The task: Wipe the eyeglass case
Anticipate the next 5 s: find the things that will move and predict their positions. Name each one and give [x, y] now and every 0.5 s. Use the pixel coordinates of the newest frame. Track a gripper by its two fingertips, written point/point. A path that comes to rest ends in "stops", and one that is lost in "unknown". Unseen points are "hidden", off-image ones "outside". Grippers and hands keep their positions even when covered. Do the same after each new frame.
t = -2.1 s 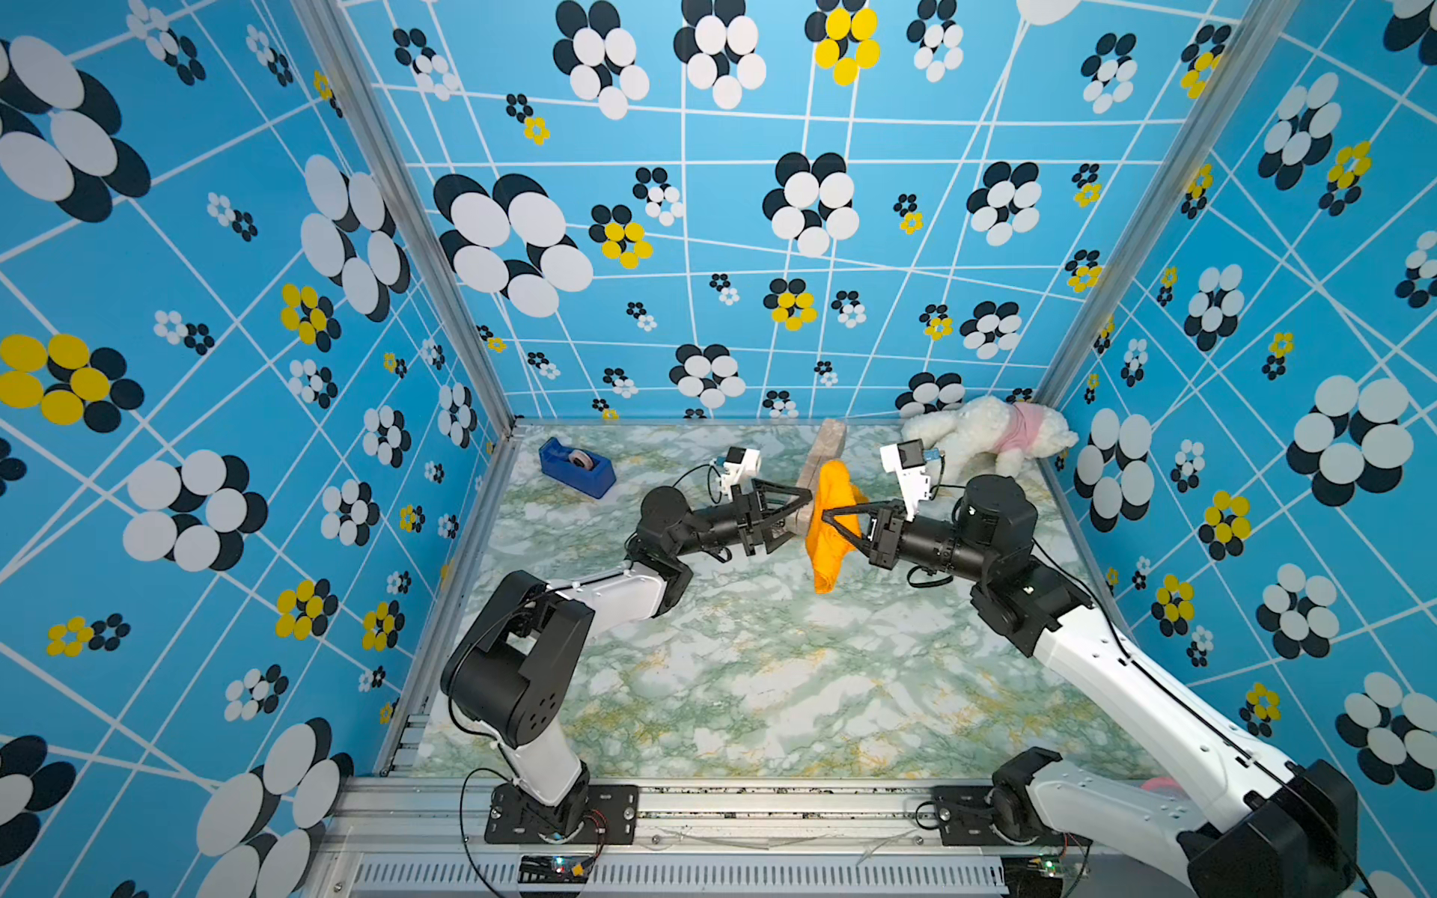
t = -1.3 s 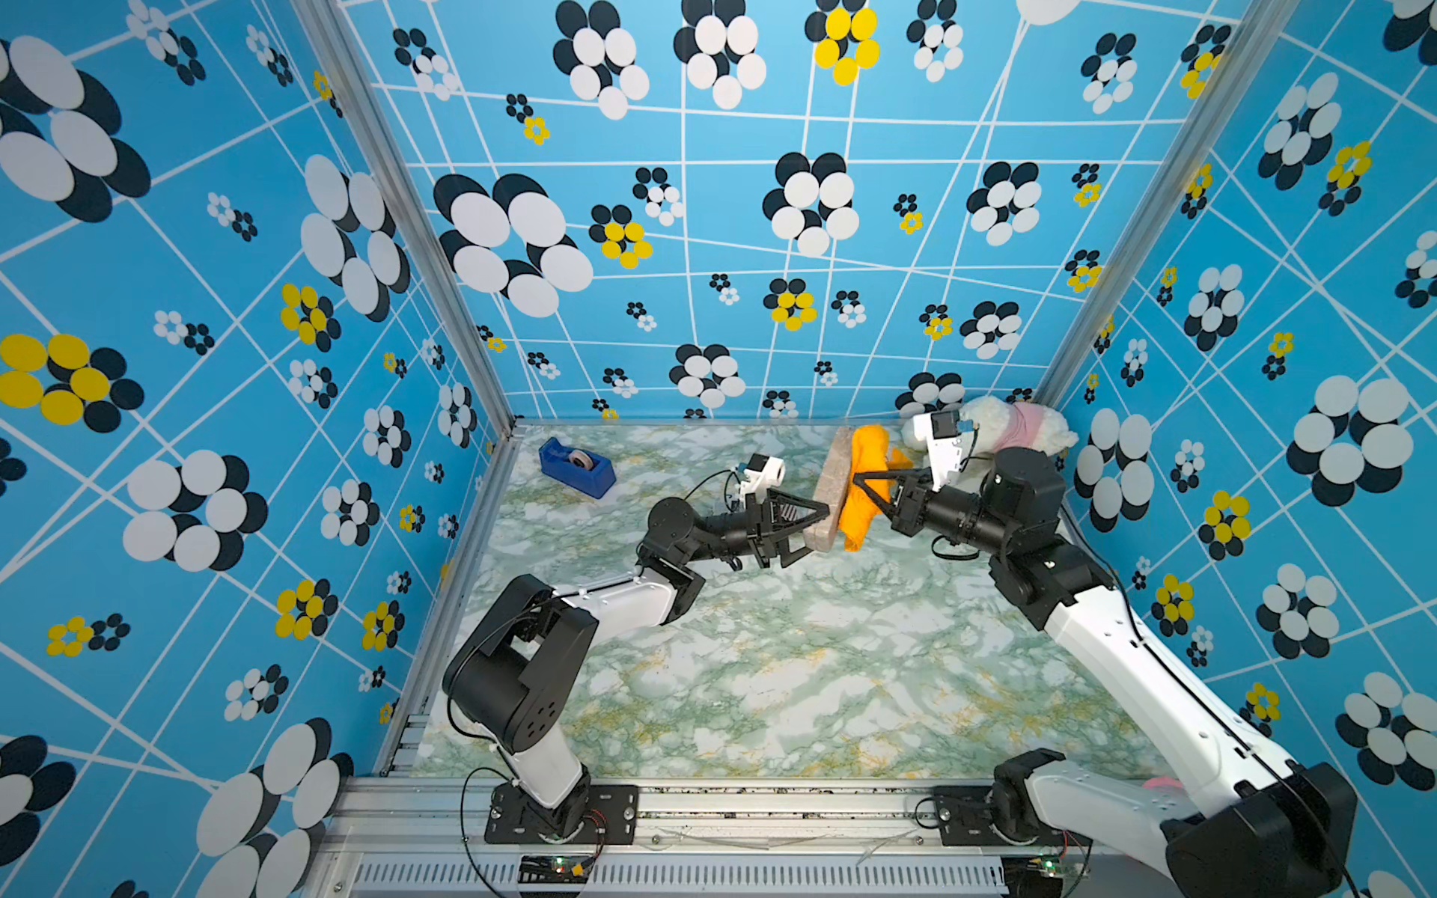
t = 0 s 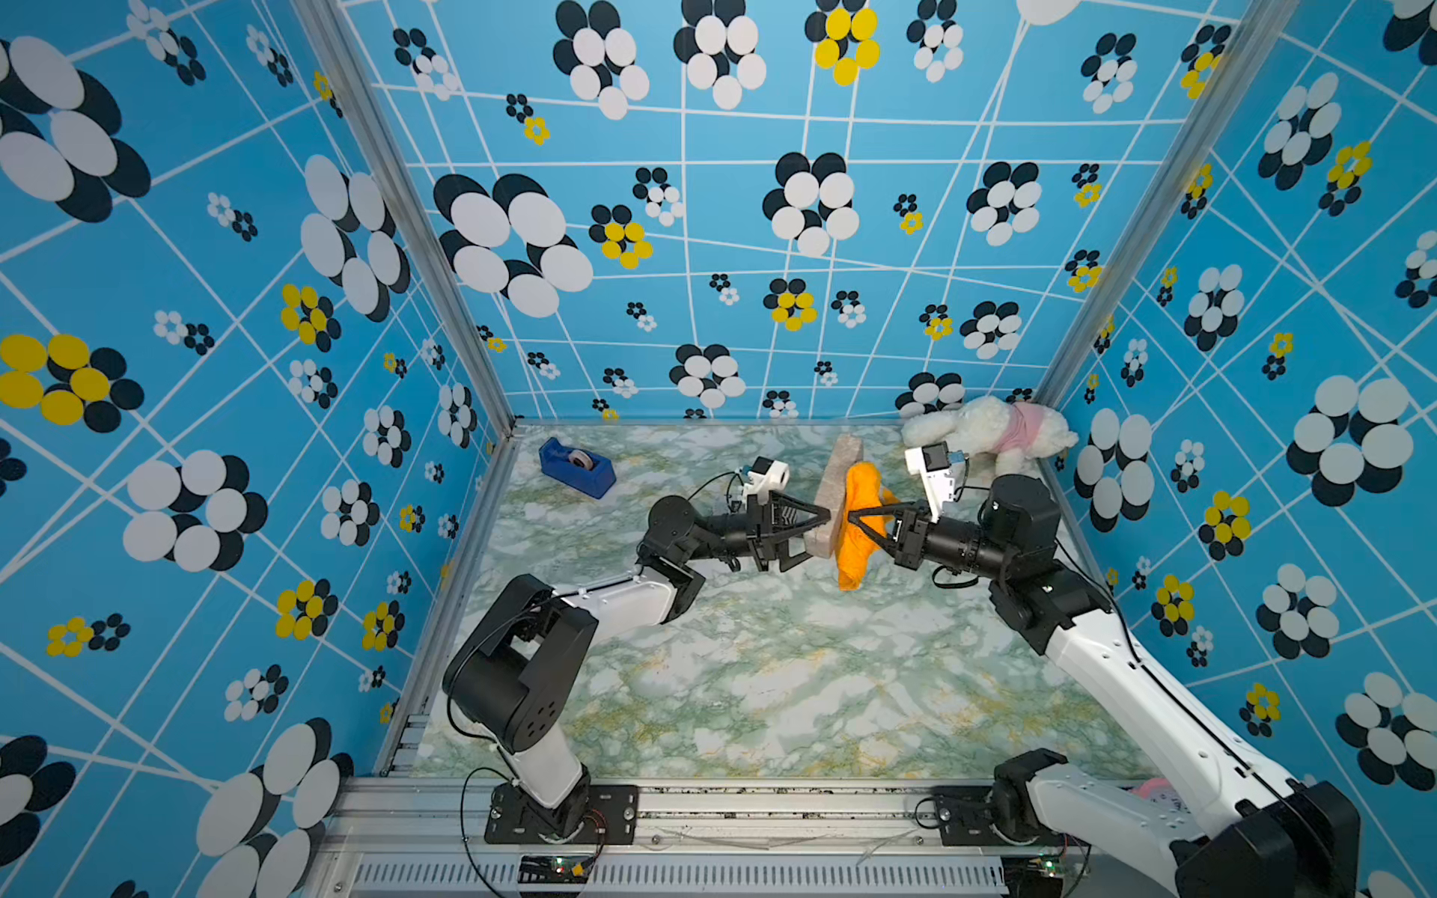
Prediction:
orange cloth: [860, 523] [872, 459] [860, 502] [845, 514] [849, 493] [853, 471] [853, 480] [849, 493] [845, 505] [842, 505] [844, 492]
robot's left gripper: [833, 542]/[830, 518] [832, 536]/[828, 513] [831, 533]/[826, 510] [827, 522]/[822, 498] [822, 515]/[817, 491] [826, 529]/[822, 504] [825, 535]/[821, 510] [819, 523]/[814, 498] [828, 534]/[825, 508] [822, 525]/[819, 499] [830, 536]/[828, 509]
robot's right gripper: [850, 514]/[851, 513] [863, 440]/[865, 439] [841, 511]/[842, 510] [837, 504]/[838, 502] [815, 540]/[817, 539] [844, 462]/[846, 461] [842, 474]/[844, 473] [828, 508]/[829, 507] [842, 458]/[844, 457] [828, 516]/[830, 515] [843, 460]/[845, 459]

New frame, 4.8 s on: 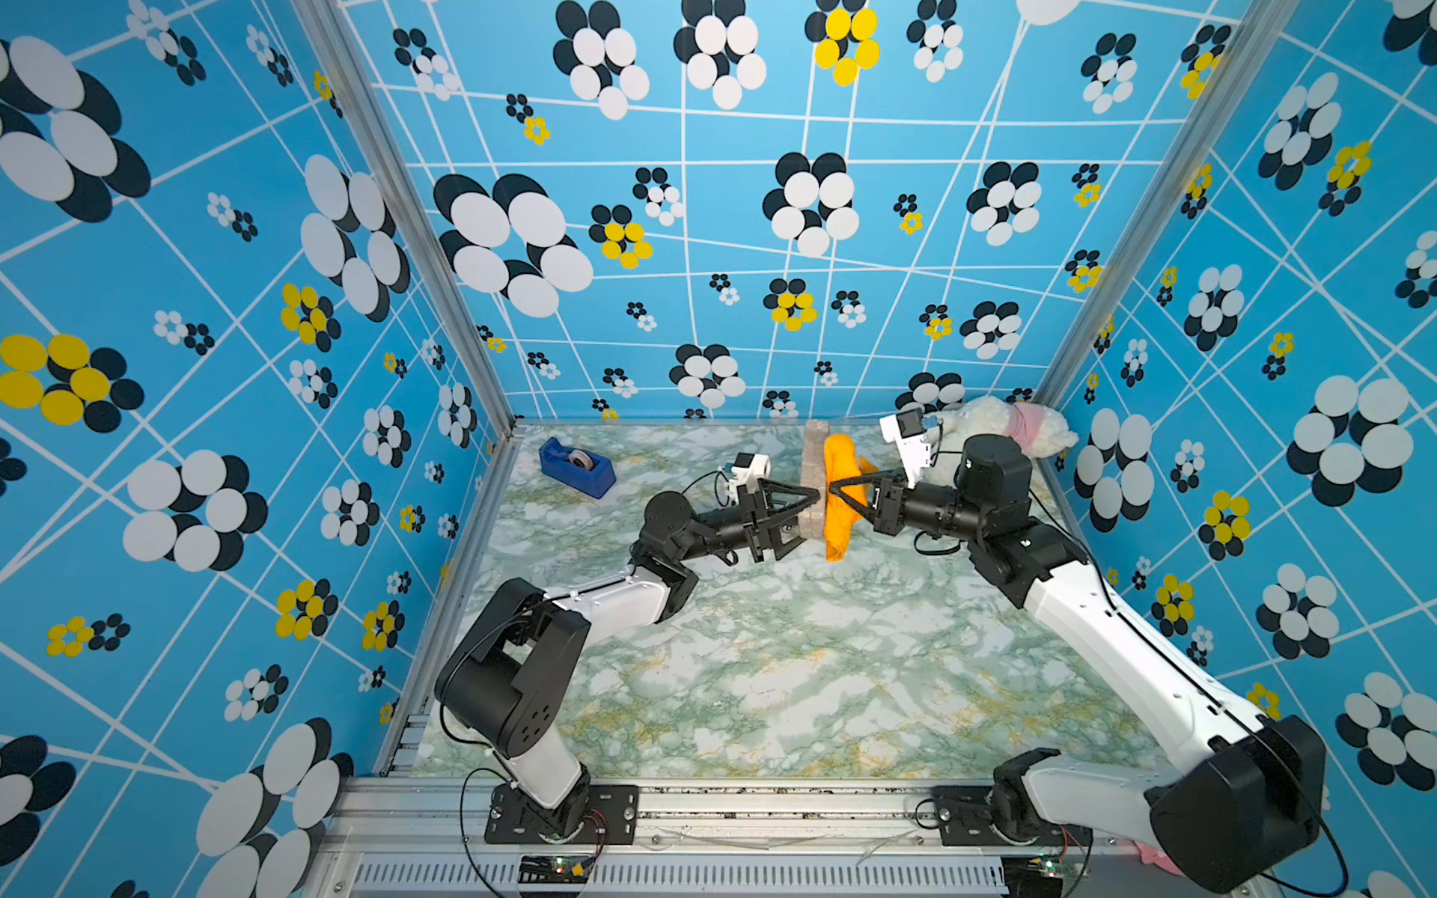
grey eyeglass case: [813, 480] [817, 489] [811, 478] [779, 496] [732, 624] hidden hidden hidden [750, 633] stops
orange cloth: [842, 494] [847, 489] [824, 555] [853, 541] [862, 546] [867, 557] [868, 559] [867, 558] [868, 549] stops
robot's left gripper: [822, 524]/[819, 497] [826, 535]/[825, 510] [821, 522]/[818, 497] [784, 541]/[797, 513] [724, 644]/[758, 613] [721, 676]/[749, 643] [748, 674]/[772, 641] [768, 679]/[797, 641] [758, 641]/[808, 608] [713, 557]/[753, 590] [748, 582]/[741, 641]
robot's right gripper: [831, 486]/[833, 485] [833, 480]/[835, 480] [816, 543]/[817, 542] [852, 529]/[854, 528] [859, 534]/[861, 534] [865, 546]/[868, 546] [865, 547]/[867, 546] [863, 551]/[865, 550] [864, 545]/[866, 545] [866, 531]/[869, 530] [862, 533]/[864, 533]

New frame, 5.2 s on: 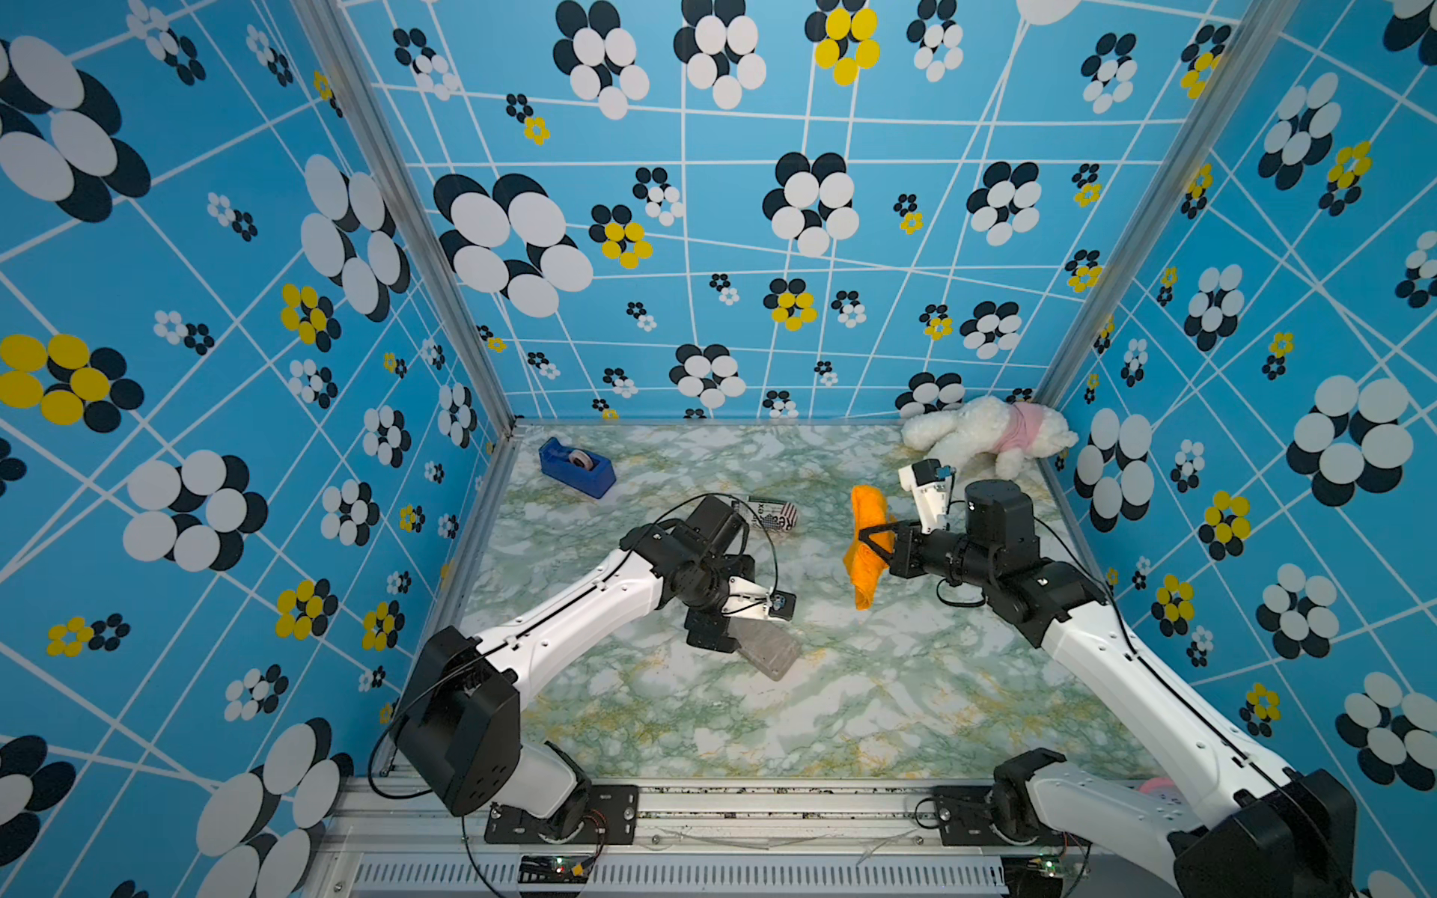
grey eyeglass case: [750, 633] [751, 634] [752, 635] [752, 635] [756, 639] [758, 647] [755, 652] [765, 651] [779, 645] stops
orange cloth: [867, 543] [864, 552] [863, 559] [862, 561] [866, 563] [870, 565] [871, 566] [867, 588] [843, 626] [815, 638] [813, 637]
robot's left gripper: [751, 590]/[738, 647] [757, 614]/[736, 664] [754, 599]/[734, 648] [749, 607]/[733, 650] [751, 615]/[741, 654] [746, 631]/[740, 676] [738, 637]/[733, 678] [738, 637]/[736, 676] [759, 638]/[763, 676] [750, 635]/[760, 671] [762, 636]/[771, 673]
robot's right gripper: [861, 534]/[864, 533] [857, 541]/[860, 540] [856, 549]/[859, 548] [856, 551]/[858, 551] [859, 552]/[861, 551] [865, 555]/[868, 554] [866, 554]/[869, 554] [863, 559]/[865, 560] [828, 622]/[831, 623] [784, 612]/[786, 613] [803, 628]/[805, 629]

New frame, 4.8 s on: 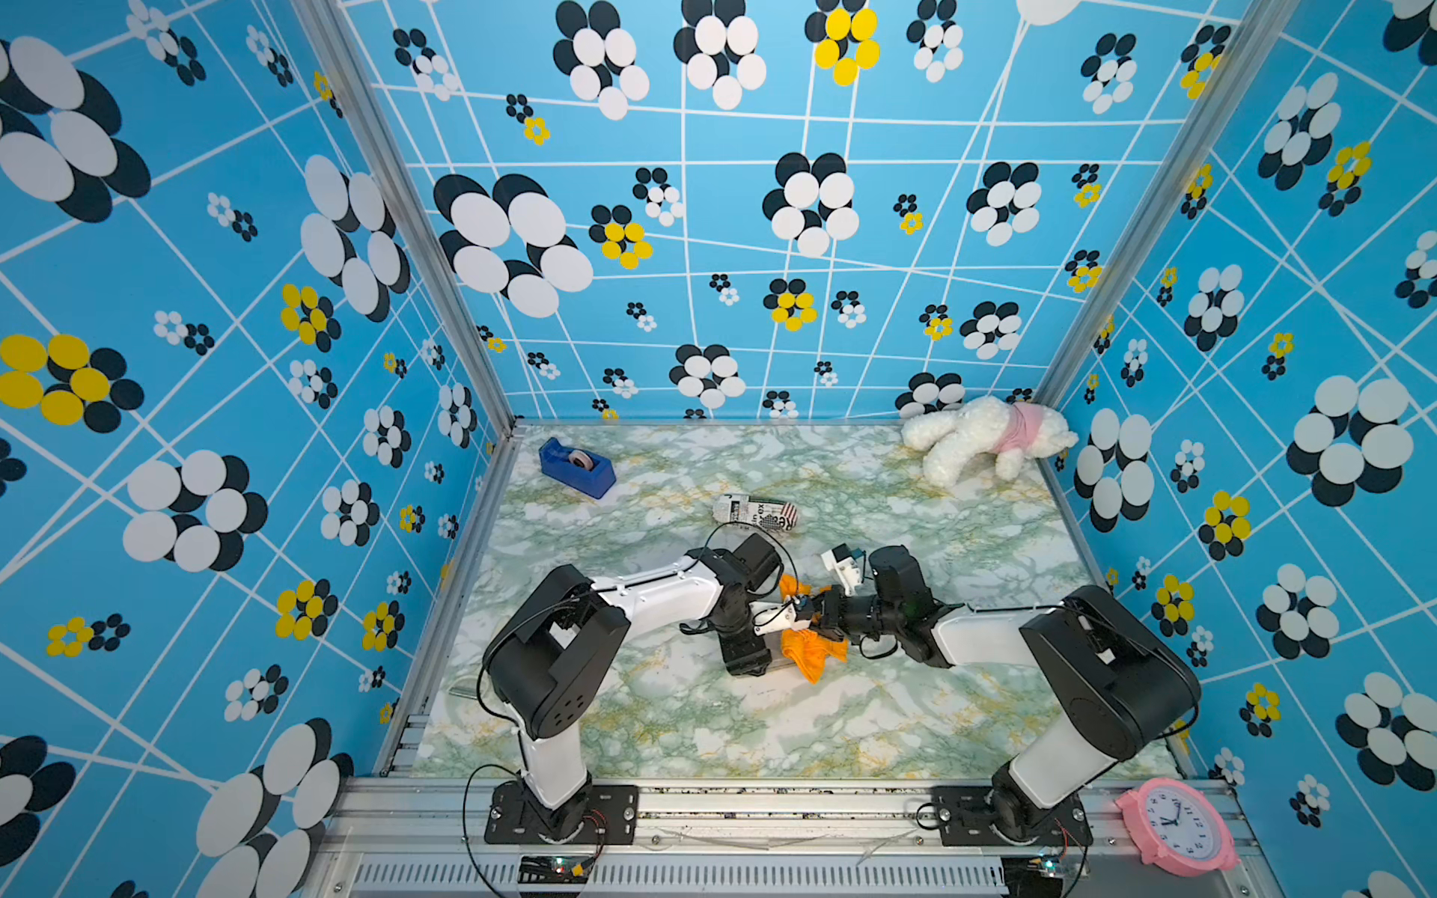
grey eyeglass case: [777, 642] [784, 642] [785, 641] [791, 635] [794, 632] [809, 622] [826, 611] [833, 605] [834, 601] [822, 603] [807, 591]
orange cloth: [806, 633] [821, 642] [818, 644] [841, 643] [866, 629] [872, 621] [873, 615] [855, 610] [872, 583] [883, 512] [844, 512]
robot's left gripper: [752, 637]/[762, 673] [764, 636]/[773, 673] [770, 633]/[778, 670] [775, 625]/[784, 663] [775, 621]/[783, 659] [779, 621]/[794, 654] [802, 613]/[821, 634] [792, 614]/[814, 630] [797, 615]/[817, 629] [787, 609]/[807, 640] [770, 568]/[775, 610]
robot's right gripper: [789, 617]/[791, 618] [801, 629]/[803, 630] [797, 631]/[799, 632] [805, 636]/[807, 637] [845, 612]/[847, 613] [885, 584]/[887, 585] [858, 617]/[860, 617] [860, 593]/[863, 592] [840, 592]/[842, 592] [883, 491]/[886, 492] [839, 488]/[842, 488]

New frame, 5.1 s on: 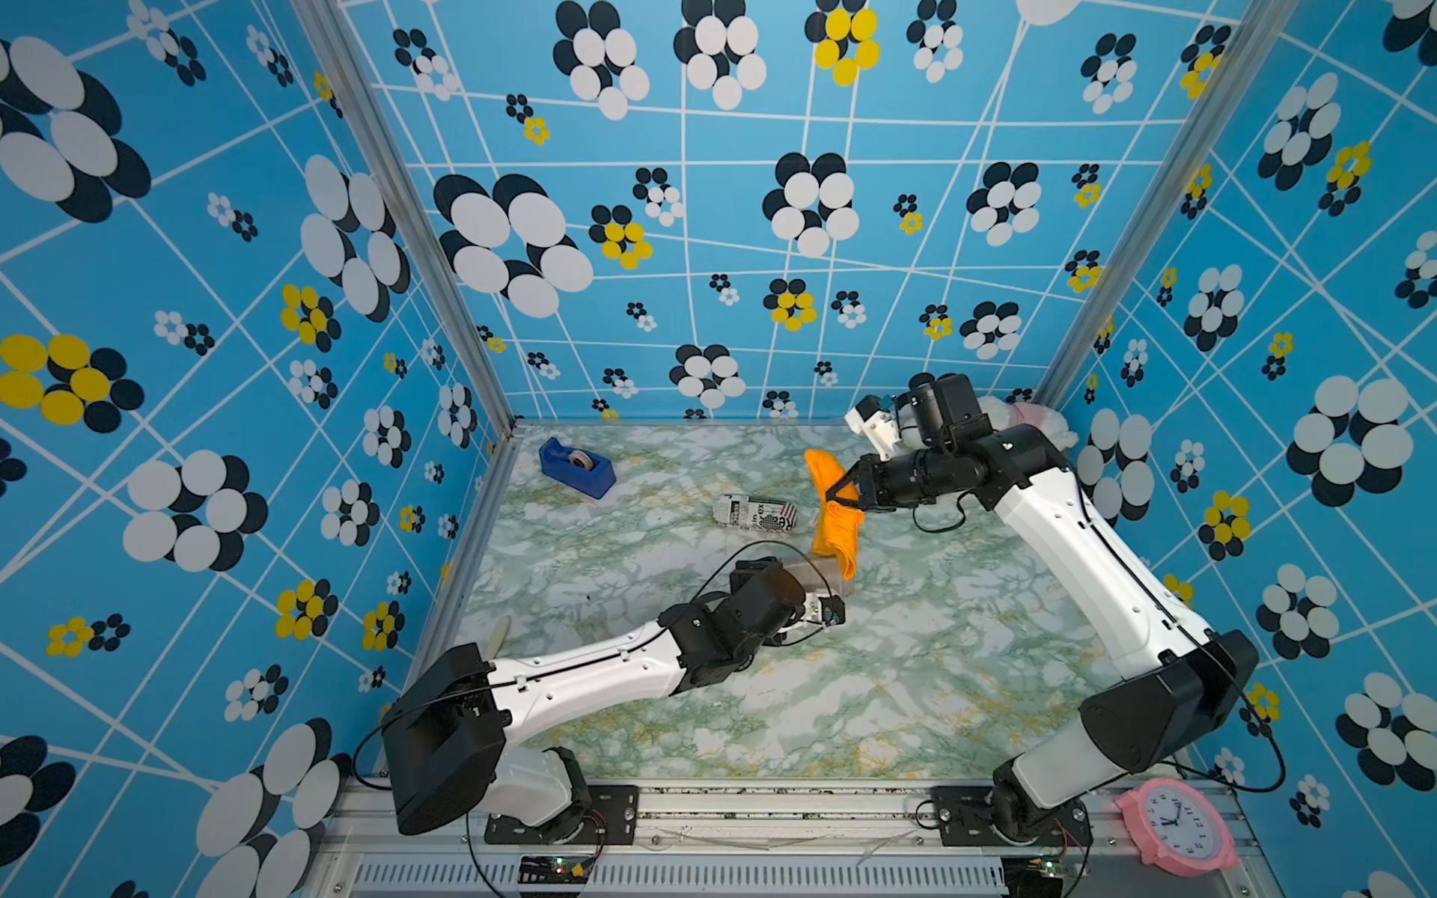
grey eyeglass case: [804, 588] [806, 579] [808, 581] [809, 579] [810, 574] [801, 546] [795, 549] [791, 555] [789, 552] [786, 546] [784, 540]
orange cloth: [835, 516] [820, 546] [855, 555] [834, 554] [836, 561] [890, 560] [871, 546] [851, 534] [849, 539] [852, 547] [855, 555]
robot's left gripper: [773, 561]/[775, 601] [787, 549]/[784, 584] [786, 555]/[780, 590] [794, 551]/[785, 581] [796, 549]/[785, 578] [766, 531]/[773, 568] [751, 557]/[768, 599] [756, 554]/[773, 596] [752, 539]/[771, 580] [757, 546]/[774, 588] [747, 531]/[767, 571]
robot's right gripper: [829, 496]/[832, 496] [799, 536]/[802, 536] [820, 548]/[823, 547] [836, 543]/[839, 542] [806, 550]/[809, 550] [888, 543]/[891, 543] [859, 524]/[860, 524] [840, 514]/[840, 514] [842, 535]/[843, 535] [832, 514]/[831, 514] [845, 554]/[844, 555]

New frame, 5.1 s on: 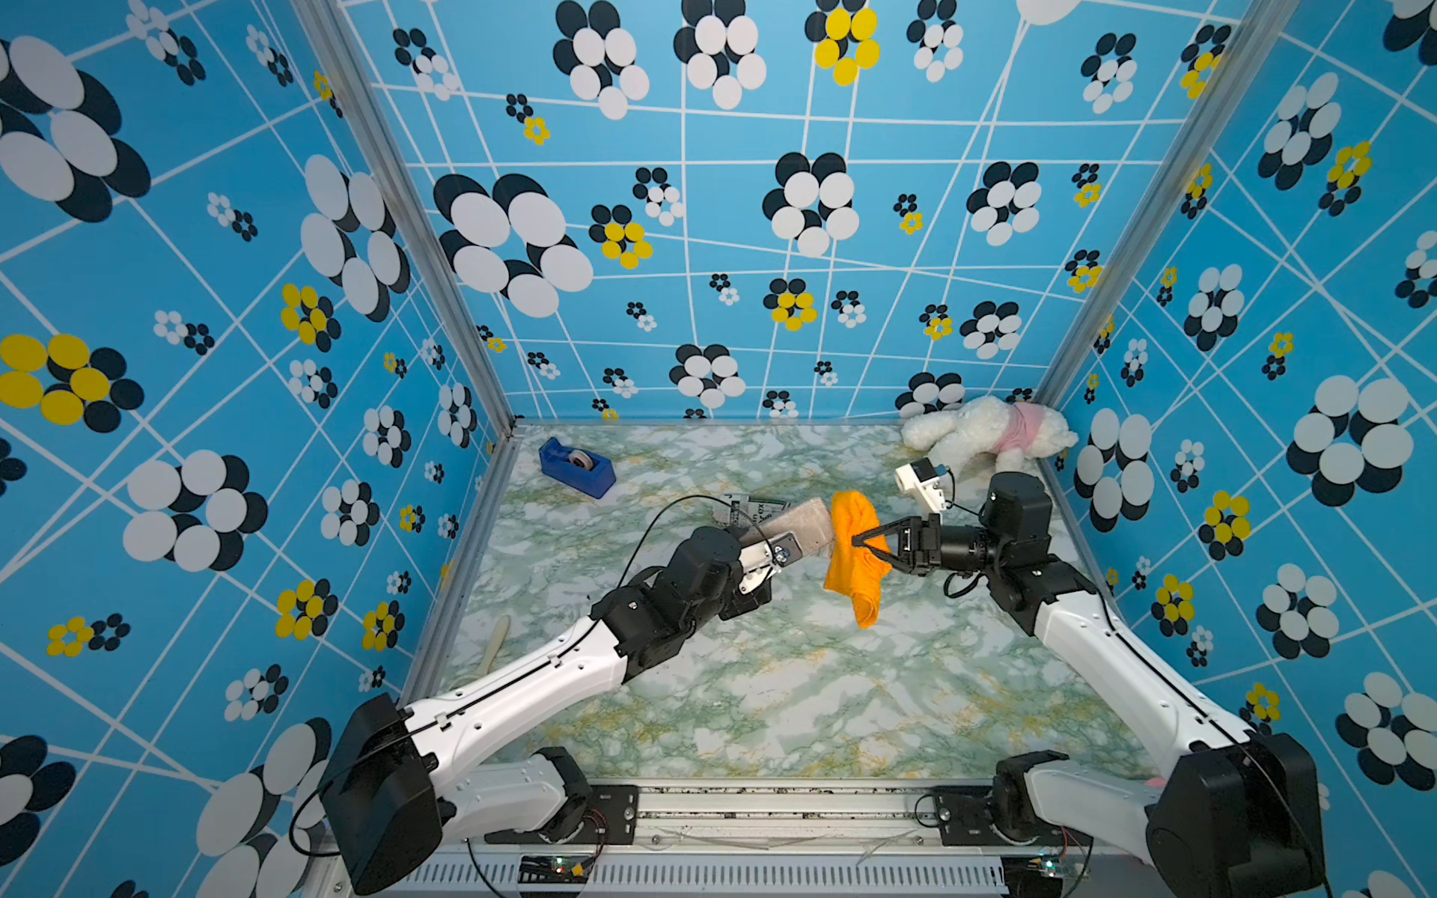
grey eyeglass case: [784, 539] [782, 519] [785, 506] [786, 514] [784, 528] [761, 530] [723, 526] [686, 522] [670, 541] [662, 561] [662, 561]
orange cloth: [855, 557] [837, 538] [826, 511] [837, 474] [841, 466] [858, 478] [877, 505] [897, 531] [895, 544] stops
robot's left gripper: [745, 532]/[767, 571] [757, 534]/[786, 564] [770, 515]/[796, 540] [769, 536]/[793, 560] [775, 548]/[794, 564] [730, 548]/[758, 559] [680, 528]/[714, 534] [658, 548]/[693, 551] [648, 571]/[684, 573] [644, 585]/[680, 584] [641, 587]/[676, 586]
robot's right gripper: [853, 541]/[853, 542] [832, 522]/[831, 524] [820, 486]/[818, 487] [840, 458]/[838, 460] [840, 467]/[838, 469] [868, 436]/[867, 437] [871, 468]/[872, 469] [897, 518]/[900, 519] [889, 528]/[892, 528] stops

